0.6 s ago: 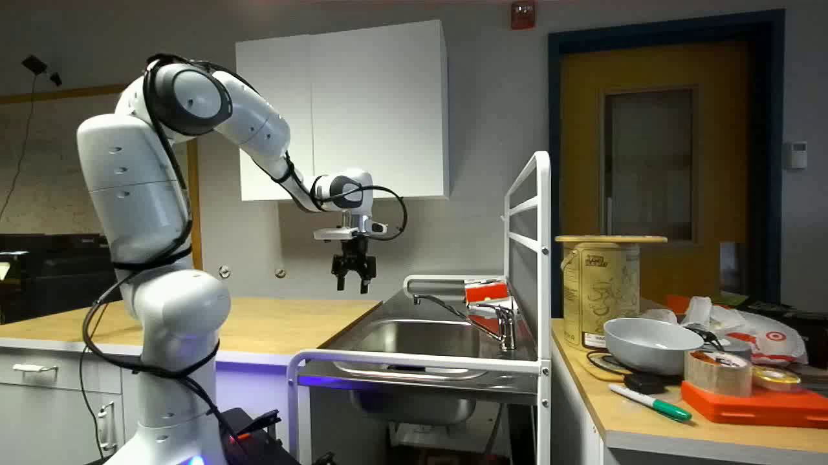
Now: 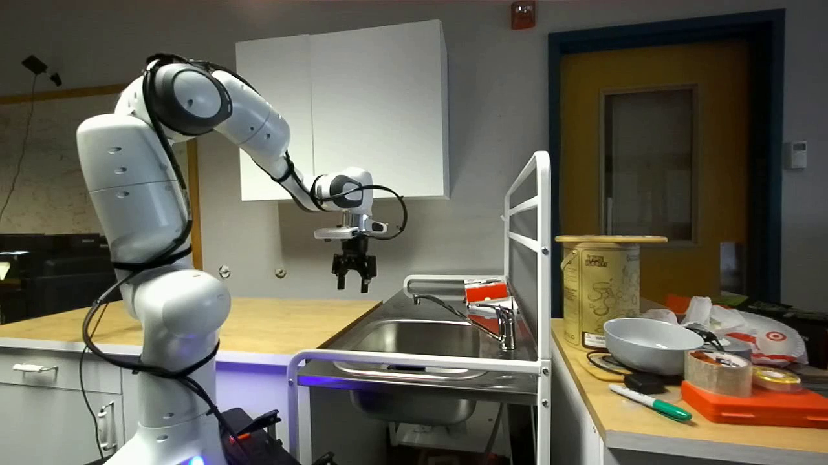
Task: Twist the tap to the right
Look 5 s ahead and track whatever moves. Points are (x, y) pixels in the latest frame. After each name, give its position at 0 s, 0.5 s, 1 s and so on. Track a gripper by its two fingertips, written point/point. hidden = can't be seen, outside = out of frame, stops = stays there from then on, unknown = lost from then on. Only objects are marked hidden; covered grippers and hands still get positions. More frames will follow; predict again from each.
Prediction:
gripper: (364, 292)/(342, 289) (364, 293)/(343, 290) (375, 286)/(356, 283) (404, 277)/(390, 274) (424, 286)/(415, 283) (436, 302)/(429, 297) (436, 312)/(430, 307) (434, 316)/(432, 314) (433, 317)/(433, 316) (434, 321)/(434, 321) (436, 327)/(436, 327)

